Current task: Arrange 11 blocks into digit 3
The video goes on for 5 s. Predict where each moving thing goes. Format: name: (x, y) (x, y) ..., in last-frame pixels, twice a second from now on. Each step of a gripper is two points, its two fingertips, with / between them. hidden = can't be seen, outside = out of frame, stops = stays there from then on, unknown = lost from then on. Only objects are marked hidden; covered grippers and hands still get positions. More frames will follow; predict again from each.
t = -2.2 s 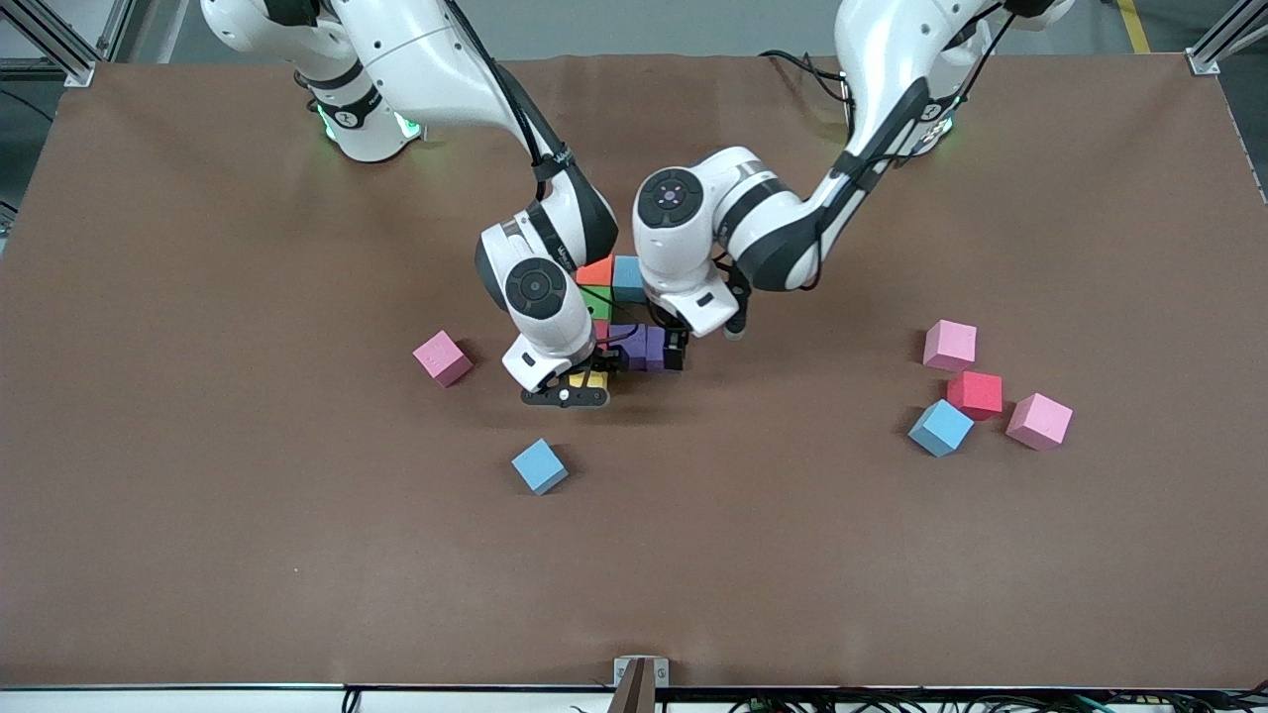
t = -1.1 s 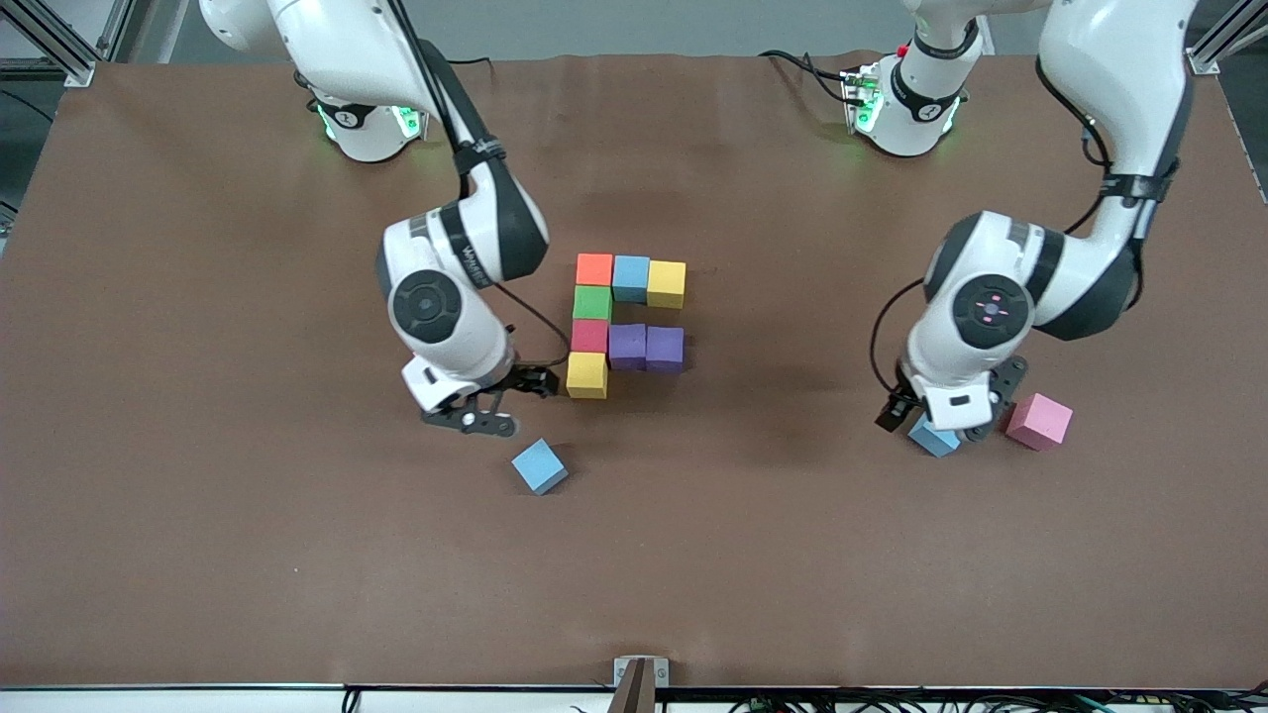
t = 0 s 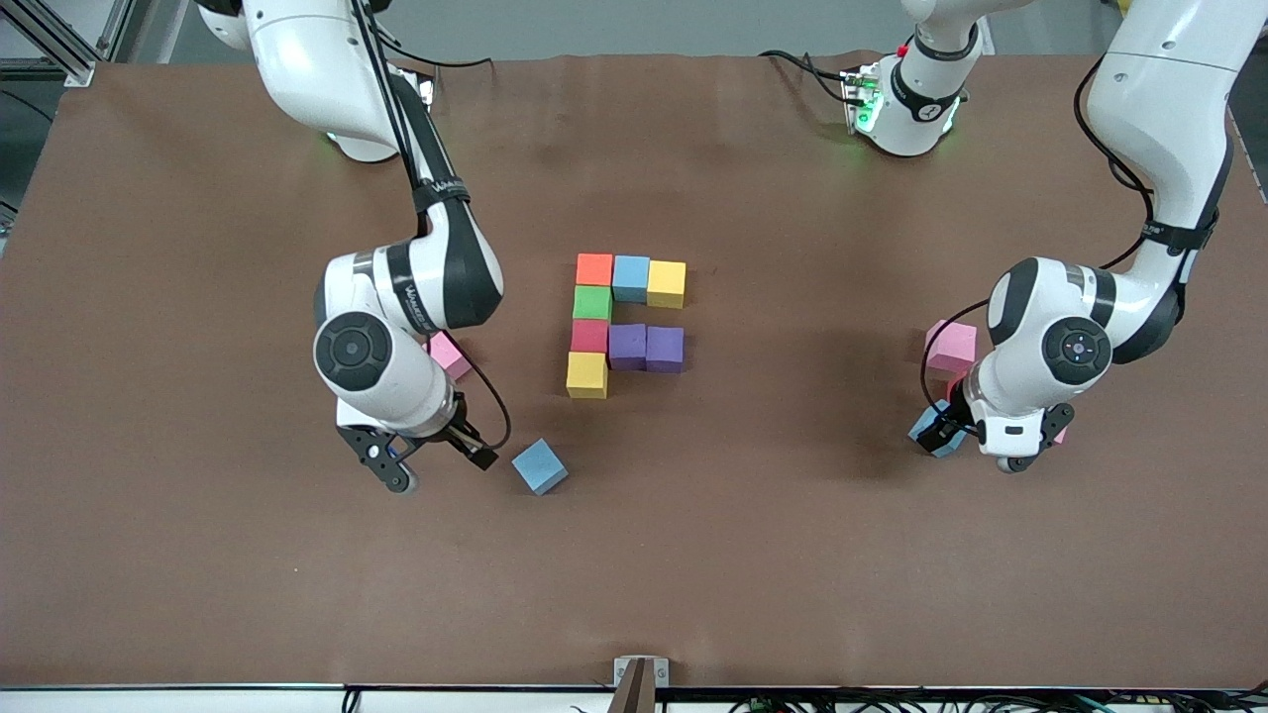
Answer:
light blue block: (539, 465) (539, 465) (539, 465) (539, 465) (542, 465) (547, 465) (563, 461) (572, 457) (577, 453) (582, 437) (583, 420)
light blue block: (941, 428) (941, 428) (940, 429) (936, 433) (930, 441) (926, 448) (910, 445) (870, 440) (828, 436) (811, 432) (810, 432)
red block: (975, 394) (975, 394) (975, 395) (975, 399) (974, 408) (972, 419) hidden hidden (975, 422) stops
robot's left gripper: (926, 438)/(961, 402) (927, 440)/(961, 405) (929, 439)/(957, 410) (927, 446)/(955, 417) (924, 464)/(951, 436) (927, 464)/(946, 444) (918, 464)/(934, 439) (870, 461)/(876, 430) (835, 455)/(839, 423) (818, 451)/(822, 419) (820, 452)/(823, 421)
robot's right gripper: (445, 414)/(485, 455) (483, 438)/(521, 479) (513, 446)/(549, 485) (516, 445)/(551, 484) (524, 449)/(550, 478) (533, 453)/(553, 475) (550, 448)/(575, 464) (552, 454)/(582, 458) (561, 443)/(591, 443) (563, 428)/(593, 427) (565, 414)/(595, 414)

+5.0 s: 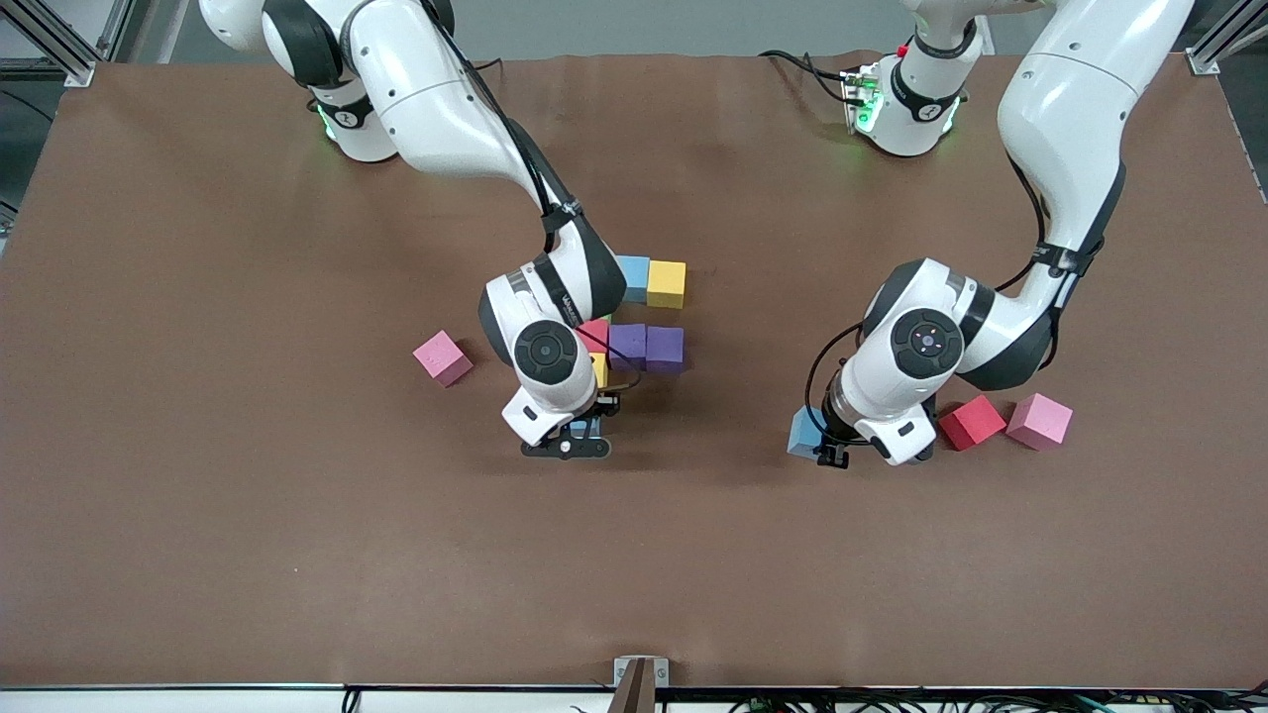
light blue block: (810, 432) (810, 432) (810, 432) (810, 432) (809, 433) (791, 433) (734, 431) (681, 428) (655, 418) (635, 410) (625, 411)
robot's left gripper: (820, 452)/(823, 421) (821, 452)/(824, 421) (821, 453)/(825, 421) (821, 453)/(825, 421) (822, 454)/(825, 422) (802, 451)/(806, 420) (743, 451)/(745, 420) (688, 444)/(687, 414) (659, 429)/(658, 401) (643, 424)/(643, 395) (631, 424)/(632, 397)
robot's right gripper: (565, 414)/(595, 414) (570, 410)/(599, 411) (571, 410)/(600, 410) (571, 410)/(600, 410) (556, 406)/(608, 407) (554, 405)/(608, 406) (484, 415)/(544, 420) (316, 435)/(376, 445) (224, 409)/(287, 423) (152, 387)/(223, 399) (82, 372)/(157, 381)

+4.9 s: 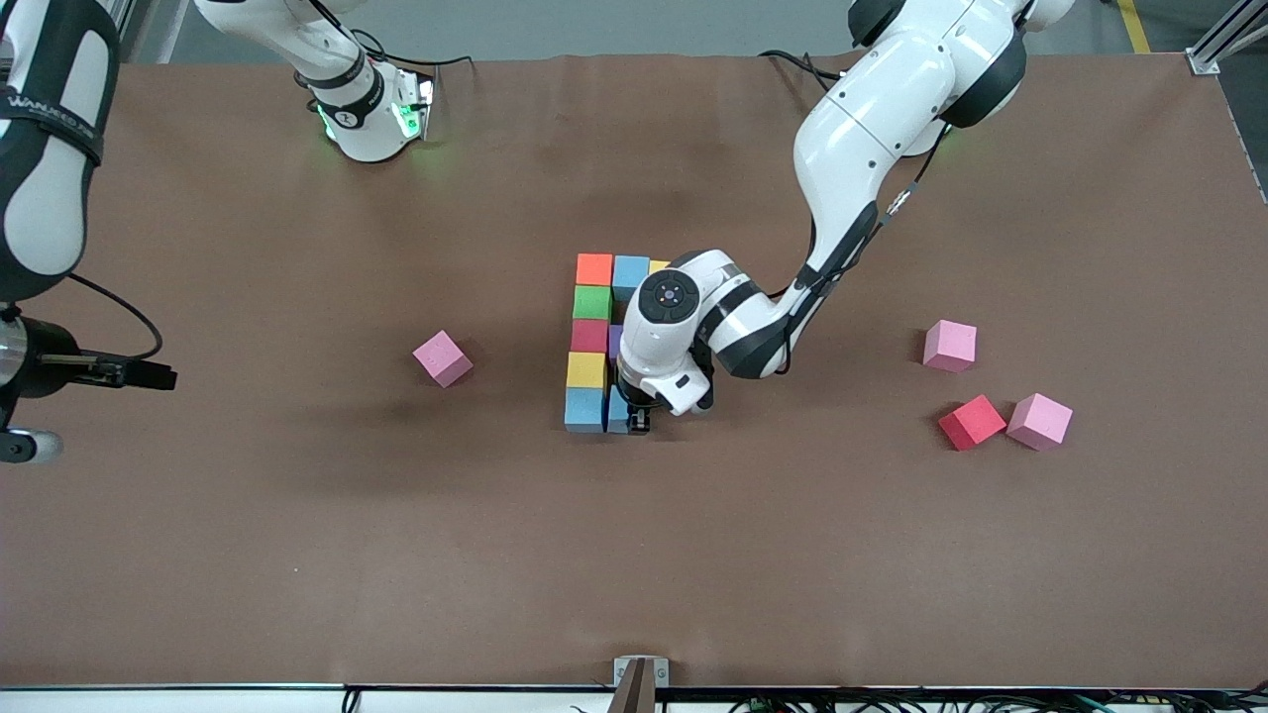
red block: (971, 422) (971, 422) (971, 422) (971, 422) (971, 422) (971, 422) (971, 422) (971, 422) (969, 423) (966, 432) (911, 454)
robot's left gripper: (633, 424)/(633, 396) (629, 428)/(630, 394) (632, 444)/(631, 395) (648, 422)/(648, 369) (779, 420)/(786, 364) (892, 408)/(917, 358) (959, 420)/(996, 381) (962, 437)/(1000, 403) (966, 439)/(1003, 406) (962, 443)/(986, 422) (914, 474)/(926, 442)
robot's right gripper: (96, 372)/(170, 381) (60, 371)/(137, 381) (75, 361)/(153, 369) (69, 355)/(147, 361) (68, 334)/(145, 336) (84, 306)/(161, 308) (73, 286)/(152, 288) (80, 274)/(157, 276) (74, 248)/(151, 250) stops

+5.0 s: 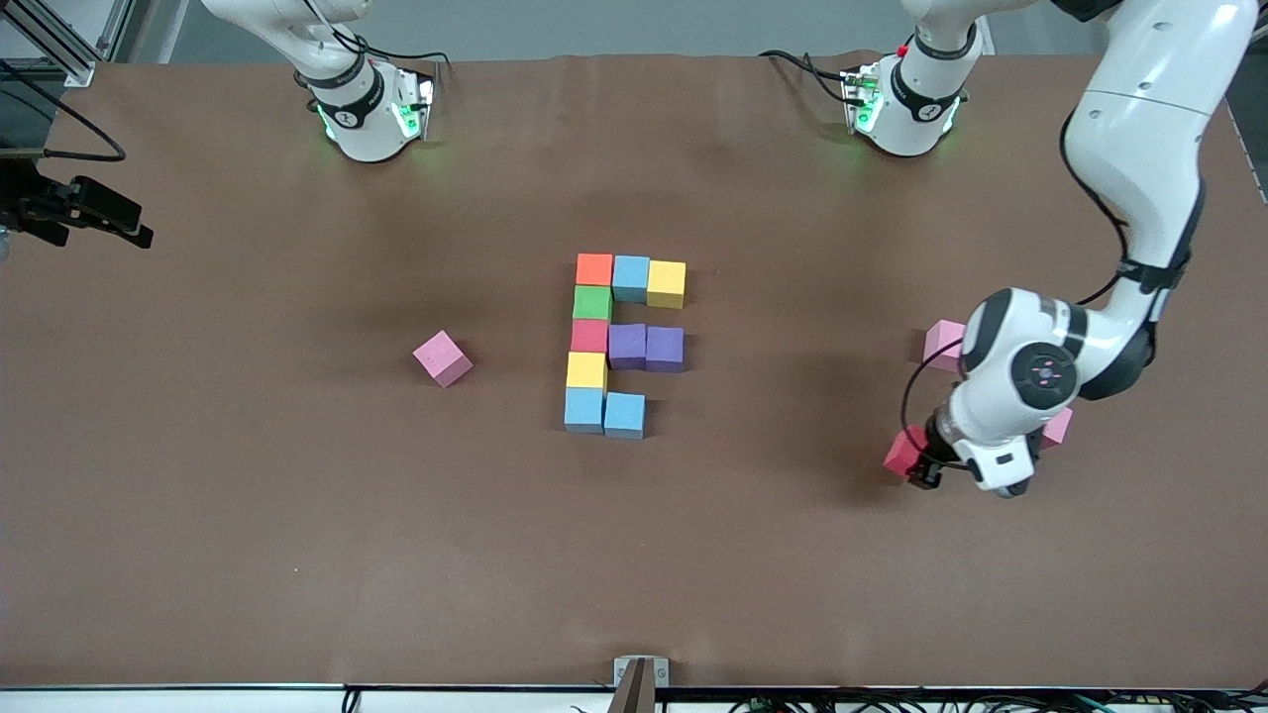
red block: (911, 454) (796, 452) (715, 446) (681, 430) (668, 421) (663, 418) stops
robot's left gripper: (915, 474)/(926, 442) (803, 471)/(806, 437) (719, 463)/(720, 429) (685, 447)/(686, 414) (673, 440)/(674, 407) (668, 436)/(669, 403) (661, 431)/(661, 398) (661, 432)/(660, 392) (664, 440)/(663, 391) (668, 436)/(667, 385) (711, 455)/(720, 400)

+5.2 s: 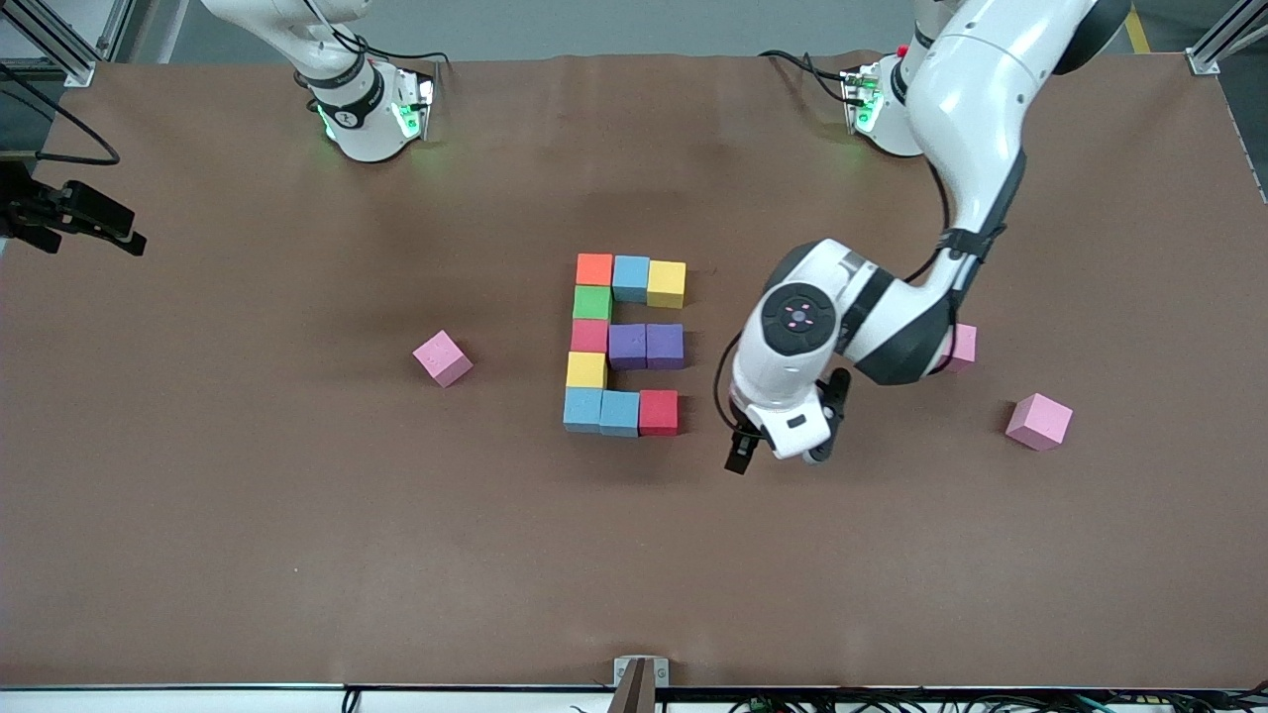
robot's left gripper: (736, 458)/(754, 404) (799, 448)/(843, 412) (872, 437)/(931, 423) (976, 419)/(1041, 409) (1109, 333)/(1183, 327) (1142, 290)/(1229, 285) (1143, 280)/(1233, 276) (1143, 274)/(1232, 270) stops
robot's right gripper: (61, 246)/(140, 248) (60, 248)/(139, 250) (53, 231)/(133, 233) (21, 189)/(107, 192) (21, 185)/(108, 187) (29, 188)/(114, 191) (41, 196)/(124, 199) stops

